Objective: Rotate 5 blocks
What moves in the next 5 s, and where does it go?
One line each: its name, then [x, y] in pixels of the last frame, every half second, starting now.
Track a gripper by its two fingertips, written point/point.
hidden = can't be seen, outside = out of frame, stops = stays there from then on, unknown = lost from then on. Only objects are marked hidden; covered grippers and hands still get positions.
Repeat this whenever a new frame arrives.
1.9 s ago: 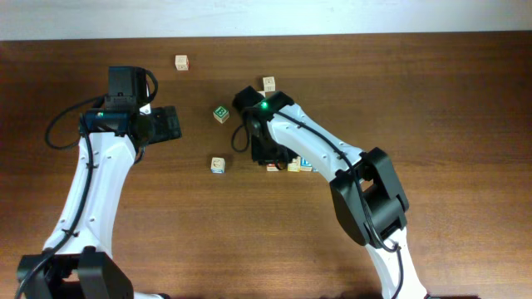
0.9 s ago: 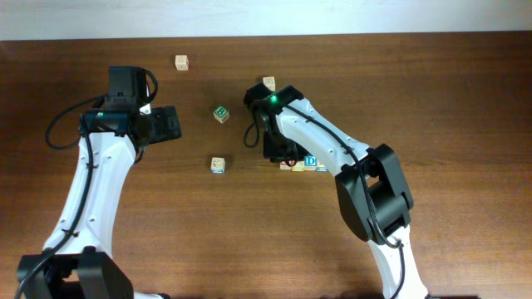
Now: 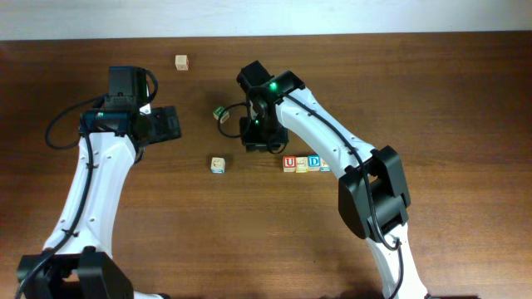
picture block with blue side: [218, 165] [218, 165] [218, 165] [222, 166] [258, 164] [272, 163] [276, 164] stops
robot's left gripper: [128, 133]/[170, 124] [128, 133]/[170, 124] [94, 130]/[136, 113] [74, 140]/[113, 116] stops
robot's right gripper: [248, 149]/[258, 149] [220, 148]/[235, 147] [210, 154]/[228, 152] [216, 166]/[227, 165] [254, 165]/[264, 164] [267, 163]/[277, 162] [269, 164]/[282, 163] [264, 156]/[276, 155] [255, 165]/[261, 164] [258, 162]/[265, 161] [264, 161]/[270, 160]

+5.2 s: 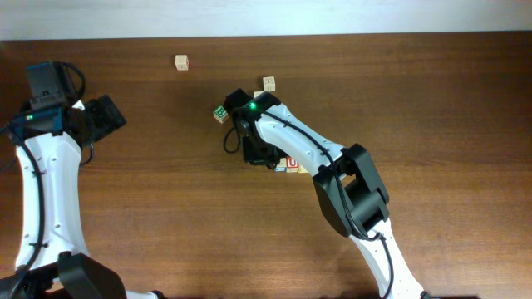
picture block with blue side: [280, 164] [281, 164] [281, 164] [273, 164] [260, 164] [253, 164] stops
red U block: [293, 164] [293, 164] [293, 164] [286, 164] [272, 164] [264, 164] stops
yellow-edged block: [304, 165] [306, 165] [306, 165] [298, 165] [285, 165] [277, 165] stops
blue D block: hidden [318, 163] [318, 163] [310, 163] [296, 164] [288, 164] stops
leaf picture block: hidden hidden [330, 163] [322, 163] [309, 164] [301, 164] stops
robot's left gripper: [74, 140]/[113, 116] [74, 140]/[113, 116] [74, 140]/[113, 116] [74, 140]/[113, 116] [74, 140]/[113, 116] [74, 140]/[113, 116] [114, 124]/[124, 118] [205, 148]/[205, 148] [233, 158]/[233, 158] [244, 158]/[244, 158] [246, 168]/[246, 168]
robot's right gripper: [265, 162]/[271, 161] [292, 119]/[298, 119] [354, 150]/[355, 150] [338, 166]/[338, 166] [317, 167]/[317, 167] [313, 170]/[313, 170] [335, 139]/[337, 139] [330, 148]/[330, 148] [315, 157]/[315, 157] stops

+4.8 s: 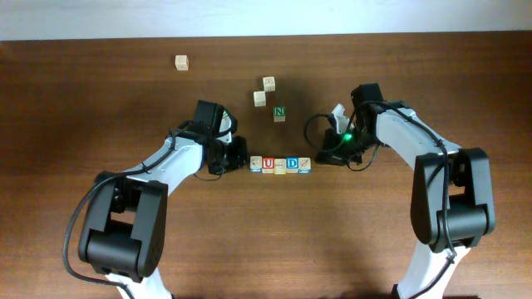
robot's left gripper: [247, 161]/[247, 161] [225, 148]/[225, 148] [238, 154]/[238, 154] [250, 157]/[250, 157] [247, 156]/[247, 156] [243, 157]/[243, 157] [243, 160]/[243, 160] [249, 160]/[249, 160] stops
robot's right gripper: [316, 160]/[316, 160] [324, 162]/[324, 162] stops

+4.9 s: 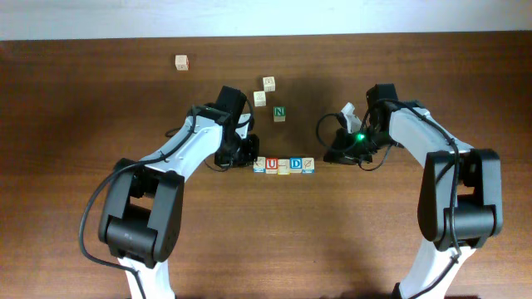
red U block: [272, 165] [272, 165] [272, 165] [272, 165] [272, 165] [272, 165] [272, 165] [271, 165] [268, 164] [266, 164] [261, 163]
yellow-edged block: [283, 166] [283, 166] [283, 166] [283, 166] [284, 166] [284, 166] [284, 166] [283, 166] [281, 165] [278, 165] [273, 163]
blue D block: [296, 165] [296, 165] [296, 165] [296, 165] [296, 165] [296, 165] [296, 165] [295, 165] [293, 164] [291, 164] [285, 161]
leaf picture block: [308, 165] [308, 165] [308, 165] [308, 165] [309, 165] [309, 165] [308, 165] [308, 165] [305, 164] [303, 164] [298, 160]
robot's right gripper: [325, 159]/[325, 159] [325, 159]/[325, 159] [326, 159]/[326, 159] [325, 159]/[325, 159] [322, 160]/[322, 160] [321, 163]/[321, 163] [316, 165]/[316, 165] [315, 167]/[316, 167] [311, 165]/[311, 165] [310, 165]/[310, 165] [305, 161]/[305, 161]

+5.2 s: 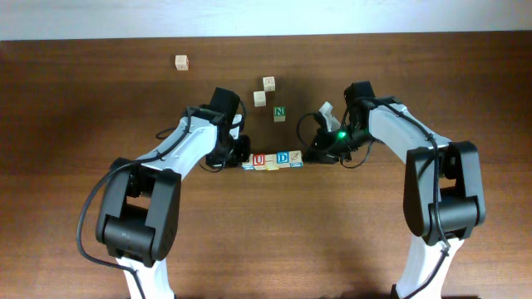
red U block: [258, 162] [254, 160] [250, 159] [246, 157] [245, 156] stops
yellow-edged block: [271, 162] [267, 159] [262, 157] [255, 154] [253, 154] [250, 154] [248, 153] [245, 152] stops
blue D block: [283, 159] [278, 156] [273, 154] [265, 150] [261, 149] [256, 148] [250, 149] [247, 149] [245, 148] stops
leaf picture block: [296, 159] [291, 155] [285, 151] [277, 146] [272, 145] [263, 143] [253, 144] [249, 144] [247, 142] [243, 143] [241, 143]
robot's left gripper: [241, 163]/[241, 163] [238, 162]/[238, 162] [235, 161]/[235, 161] [232, 162]/[232, 162] [232, 162]/[232, 162] [232, 162]/[232, 162] [236, 161]/[236, 161] [234, 158]/[234, 158] [232, 157]/[232, 157] [230, 156]/[230, 156] [213, 151]/[213, 151]
robot's right gripper: [302, 159]/[302, 159] [297, 155]/[298, 155] [292, 152]/[292, 152] [282, 146]/[282, 146] [278, 143]/[278, 144] [266, 142]/[266, 142] [260, 142]/[260, 142] [255, 144]/[255, 144] [249, 142]/[249, 142] [244, 142]/[244, 142] [242, 142]/[242, 142]

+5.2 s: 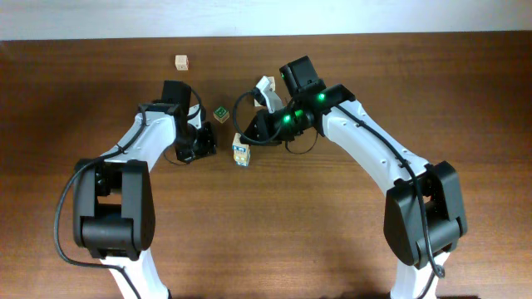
robot's left gripper: [213, 151]/[213, 151] [214, 150]/[214, 150] [214, 150]/[214, 150] [214, 150]/[214, 150] [214, 150]/[214, 150] [214, 150]/[214, 150] [209, 150]/[209, 150] [150, 104]/[170, 101] [133, 110]/[179, 104] stops
robot's right gripper: [242, 142]/[242, 142] [241, 140]/[242, 140] [240, 139]/[242, 139] [240, 138]/[241, 138] [238, 137]/[240, 137] [236, 138]/[238, 138] [236, 130]/[239, 131] [292, 112]/[321, 105] [365, 161]/[418, 148] [374, 154]/[430, 141] [392, 141]/[446, 134]

